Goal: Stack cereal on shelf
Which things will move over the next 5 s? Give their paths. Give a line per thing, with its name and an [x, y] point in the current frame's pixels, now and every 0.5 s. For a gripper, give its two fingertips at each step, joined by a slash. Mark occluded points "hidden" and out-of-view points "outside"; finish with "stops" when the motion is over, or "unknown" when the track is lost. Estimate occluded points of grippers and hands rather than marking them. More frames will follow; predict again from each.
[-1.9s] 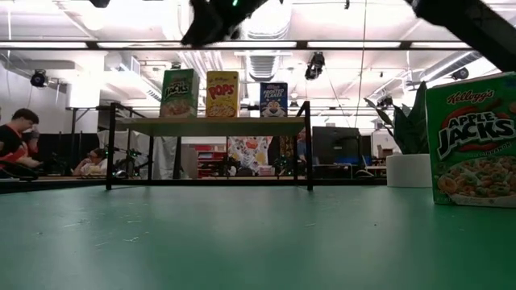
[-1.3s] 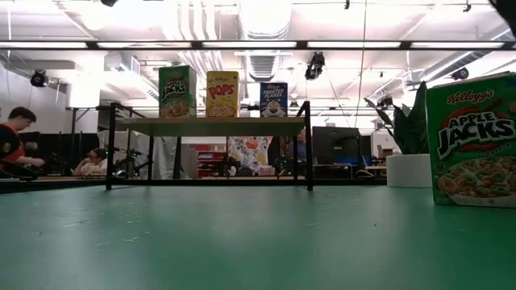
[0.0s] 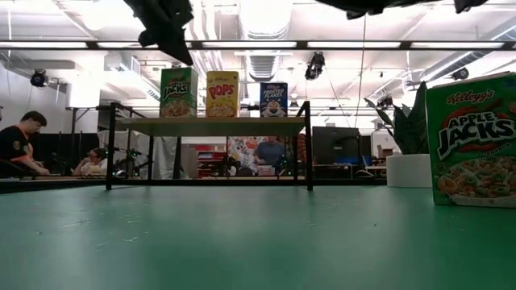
green Apple Jacks cereal box: [178, 93] [177, 93] [167, 94] [167, 94] [167, 94] [167, 94] [169, 94] stops
robot's left gripper: [191, 64]/[191, 64] [192, 70]/[192, 70] [183, 67]/[183, 67] [169, 59]/[169, 59] [166, 70]/[166, 70] [163, 61]/[163, 61] [168, 71]/[168, 71] [169, 71]/[169, 71] [168, 63]/[168, 63] [179, 25]/[179, 25] outside
robot's right gripper: outside outside outside outside outside outside outside outside outside [328, 1]/[327, 1] outside

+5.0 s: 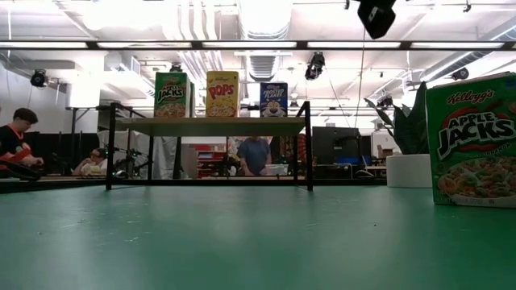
green Apple Jacks cereal box: [475, 142] [475, 142] [475, 142] [475, 141] [475, 141] [477, 142] [478, 142] [474, 138] [409, 106] [302, 41] [238, 28]
robot's right gripper: outside [417, 63]/[417, 63] [463, 52]/[463, 52] [489, 70]/[474, 81] [501, 76]/[477, 88] [499, 84]/[479, 94] [497, 97]/[481, 104] [493, 94]/[480, 100] [417, 66]/[411, 75] [302, 6]/[302, 15] [250, 3]/[252, 9]

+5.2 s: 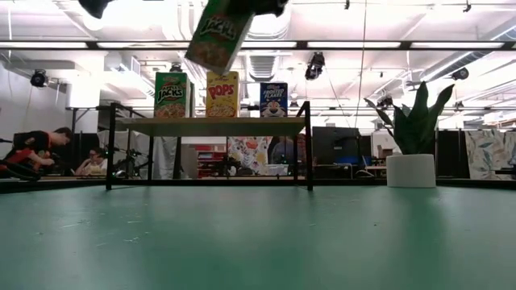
green Apple Jacks cereal box: [220, 33] [197, 64] [196, 82] [196, 85] [196, 87] [197, 88] [197, 88] [197, 88] [193, 88] [189, 88] [184, 89]
robot's right gripper: [231, 15]/[233, 19] [203, 48]/[206, 49] [202, 67]/[205, 67] [204, 68]/[208, 69] [200, 64]/[205, 65] [200, 56]/[204, 57] [211, 42]/[213, 44] [228, 88]/[228, 88] [215, 88]/[215, 88] [207, 82]/[207, 82] [202, 76]/[203, 76]

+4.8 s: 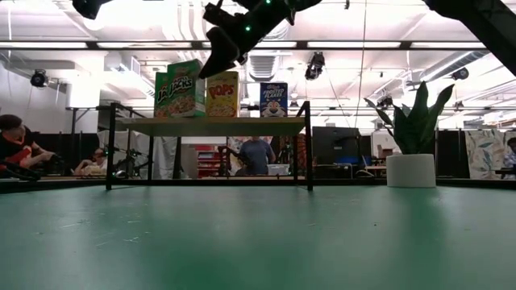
green Apple Jacks cereal box: [186, 89] [181, 89] [173, 91] [173, 91] [173, 91] [173, 91] [173, 91] [173, 91] [170, 91] [168, 91] [166, 91]
robot's left gripper: outside outside outside outside outside [178, 23]/[178, 23] [185, 56]/[185, 56] [185, 63]/[185, 63] [183, 64]/[183, 64] [179, 60]/[179, 60] [175, 63]/[175, 63]
robot's right gripper: [204, 79]/[204, 79] [199, 71]/[199, 71] [195, 72]/[195, 72] [214, 59]/[214, 59] [243, 58]/[243, 58] [270, 53]/[270, 53] [284, 55]/[284, 55] [284, 56]/[284, 56] [285, 58]/[285, 58] stops

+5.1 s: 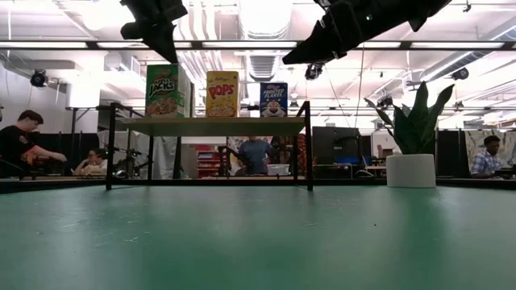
robot's left gripper: [175, 63]/[175, 63] [179, 54]/[179, 54] [171, 69]/[171, 69] [173, 68]/[173, 68] [176, 60]/[176, 60] [135, 7]/[135, 7] [35, 56]/[35, 56] outside outside outside outside

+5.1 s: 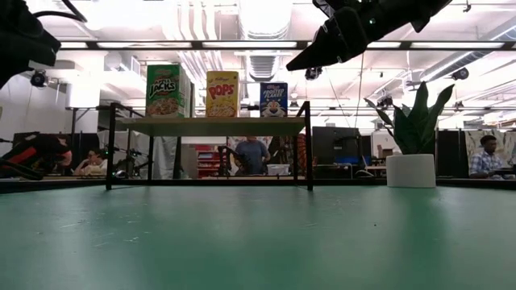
yellow Pops cereal box: [0, 114] [0, 118] [1, 122] [1, 126] [6, 126] [50, 88] [165, 21] [208, 36] [220, 70] [218, 80] [216, 87]
robot's left gripper: outside outside outside outside outside [31, 55]/[40, 50] outside [205, 10]/[201, 7] [219, 53]/[215, 52] [217, 63]/[214, 62] [218, 70]/[214, 70]
robot's right gripper: [290, 68]/[290, 68] [290, 68]/[290, 68] [290, 68]/[290, 68] [291, 68]/[291, 68] [291, 68]/[291, 68] [291, 68]/[291, 68] [291, 69]/[291, 69] [293, 71]/[293, 71] [296, 76]/[296, 76] stops

